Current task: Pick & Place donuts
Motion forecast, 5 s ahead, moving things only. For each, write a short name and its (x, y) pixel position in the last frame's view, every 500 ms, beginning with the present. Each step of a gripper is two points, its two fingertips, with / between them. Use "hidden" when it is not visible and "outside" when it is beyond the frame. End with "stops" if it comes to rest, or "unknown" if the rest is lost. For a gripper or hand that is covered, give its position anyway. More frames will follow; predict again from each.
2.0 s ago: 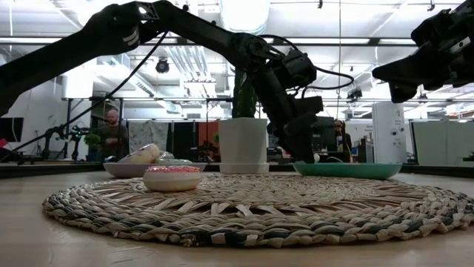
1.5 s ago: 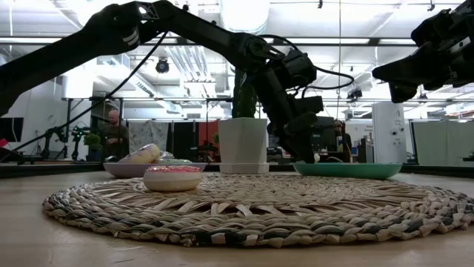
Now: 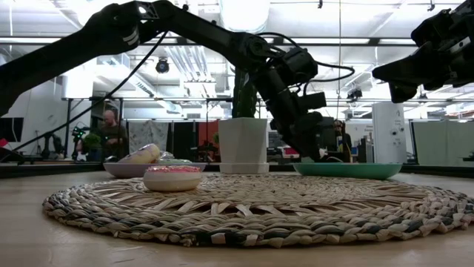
white frosted donut: (313, 156) (314, 156) (313, 156) (310, 158) (310, 157) (315, 148) (319, 139) (316, 148) (314, 156) (314, 160) (313, 164)
robot's left gripper: (310, 156)/(317, 160) (311, 157)/(321, 159) (312, 158)/(322, 159) (305, 158)/(314, 162) (305, 159)/(316, 162) (311, 149)/(323, 150) (315, 146)/(330, 144) (312, 153)/(326, 150) (310, 157)/(321, 156) (307, 161)/(318, 161) (307, 161)/(319, 161)

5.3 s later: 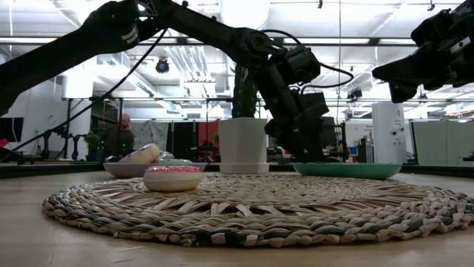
robot's left gripper: (307, 161)/(320, 160) (307, 159)/(320, 159) (307, 159)/(318, 159) (306, 151)/(318, 149) (307, 142)/(319, 137) (313, 136)/(322, 125) (298, 107)/(303, 98) (283, 88)/(284, 78) (238, 53)/(213, 24) (203, 21)/outside outside

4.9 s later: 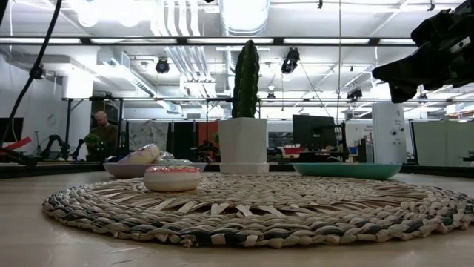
robot's left gripper: outside (172, 67)/(115, 41) (170, 129)/(120, 123) (200, 129)/(158, 123) (203, 159)/(166, 160) (201, 169)/(165, 174) (201, 172)/(165, 178) (199, 172)/(158, 177) (200, 174)/(159, 181) (191, 185)/(148, 198) (192, 184)/(151, 197)

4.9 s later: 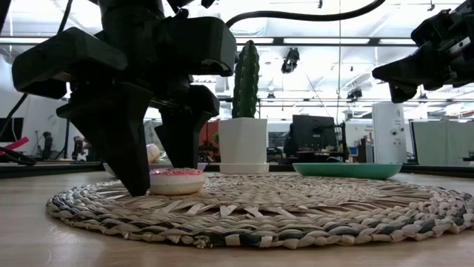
pink sprinkled donut: (175, 181) (175, 181) (174, 181) (197, 146) (252, 118) (291, 105) (283, 112) (282, 102) (292, 96) (308, 97) (322, 119)
robot's left gripper: (192, 184)/(151, 197) (191, 185)/(154, 196) (186, 186)/(160, 194) (207, 155)/(186, 157) (259, 109)/(251, 103) (293, 112)/(298, 108) (281, 118)/(286, 117) (280, 107)/(285, 106) (289, 103)/(295, 101) (302, 100)/(310, 98) (318, 123)/(326, 121)

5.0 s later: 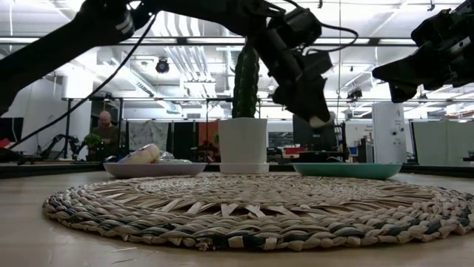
pink sprinkled donut: (322, 119) (331, 136) (334, 150) (334, 154) (334, 156) (334, 159) (334, 166) stops
robot's left gripper: (318, 123)/(326, 121) (327, 144)/(336, 142) (331, 154)/(341, 152) (329, 163)/(338, 162) (328, 164)/(338, 163) (328, 163)/(340, 162) (327, 163)/(339, 161) (323, 149)/(333, 148) (317, 131)/(326, 128) (329, 127)/(329, 127) (331, 122)/(331, 122)

